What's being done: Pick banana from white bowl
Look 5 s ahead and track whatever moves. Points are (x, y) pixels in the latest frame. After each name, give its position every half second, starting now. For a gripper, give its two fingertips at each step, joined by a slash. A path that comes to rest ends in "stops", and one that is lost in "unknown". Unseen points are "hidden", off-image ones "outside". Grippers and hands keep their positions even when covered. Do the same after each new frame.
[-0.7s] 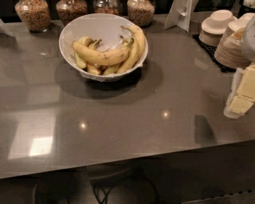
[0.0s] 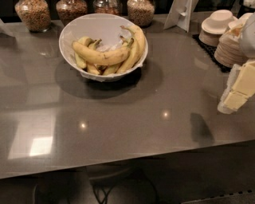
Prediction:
robot gripper: (224, 110)/(222, 39) (199, 99)/(197, 31) (174, 89)/(172, 22) (149, 79)/(147, 16) (130, 72)/(127, 13) (117, 65)/(114, 15) (111, 60)/(110, 30) (108, 58)/(107, 39) (108, 65)/(105, 37) (108, 67)/(105, 40) (110, 72)/(108, 44)

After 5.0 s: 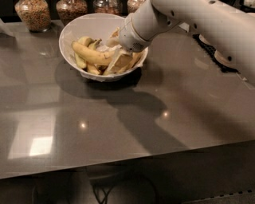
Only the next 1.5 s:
robot gripper: (110, 72)/(108, 44) (112, 69)/(108, 50) (112, 66)/(109, 49) (112, 64)/(110, 47)

